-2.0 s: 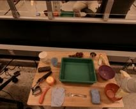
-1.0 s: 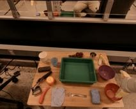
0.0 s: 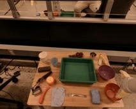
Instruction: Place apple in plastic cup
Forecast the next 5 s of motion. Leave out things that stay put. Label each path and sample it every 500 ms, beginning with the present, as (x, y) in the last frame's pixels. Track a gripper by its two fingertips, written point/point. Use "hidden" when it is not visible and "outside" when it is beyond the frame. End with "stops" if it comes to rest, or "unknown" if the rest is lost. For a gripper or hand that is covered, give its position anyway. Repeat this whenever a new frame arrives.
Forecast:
robot's right gripper: (117, 92)/(120, 70) (117, 92)/(119, 70) (117, 92)/(119, 70) (117, 92)/(119, 70) (108, 91)/(110, 69) (101, 88)/(102, 66) (102, 88)/(102, 66) (98, 86)/(98, 64) (89, 82)/(87, 61) (85, 81)/(81, 61) (85, 81)/(81, 61)

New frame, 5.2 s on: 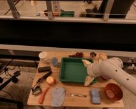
robot's right gripper: (85, 81)/(81, 61) (85, 81)/(81, 61) (85, 81)/(81, 61) (80, 80)/(75, 60) (65, 82)/(56, 61) (52, 84)/(39, 65) (52, 84)/(39, 66) (47, 82)/(35, 65) (47, 84)/(37, 67) (48, 84)/(36, 70) (50, 84)/(40, 71)

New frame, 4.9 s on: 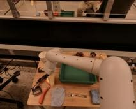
red and yellow apple: (51, 81) (51, 81) (51, 81) (51, 81) (51, 81) (51, 81) (50, 81) (50, 79) (49, 76) (48, 73) (48, 72)
robot's right gripper: (50, 84)/(39, 71) (52, 85)/(44, 71) (54, 86)/(47, 71) (54, 86)/(46, 71) (53, 86)/(46, 71) (53, 85)/(46, 72) (50, 82)/(48, 76) (50, 81)/(48, 76) (47, 75)/(47, 72) (47, 71)/(46, 69) (46, 71)/(46, 69)

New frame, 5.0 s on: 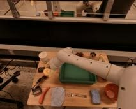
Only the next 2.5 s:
red and yellow apple: (48, 72) (47, 71) (46, 66) (48, 63) (50, 60) (51, 58)
robot's right gripper: (46, 71)/(46, 69) (46, 71)/(45, 68) (44, 65)/(44, 63) (47, 61)/(47, 58) (48, 58)/(48, 56) (50, 57)/(49, 54)

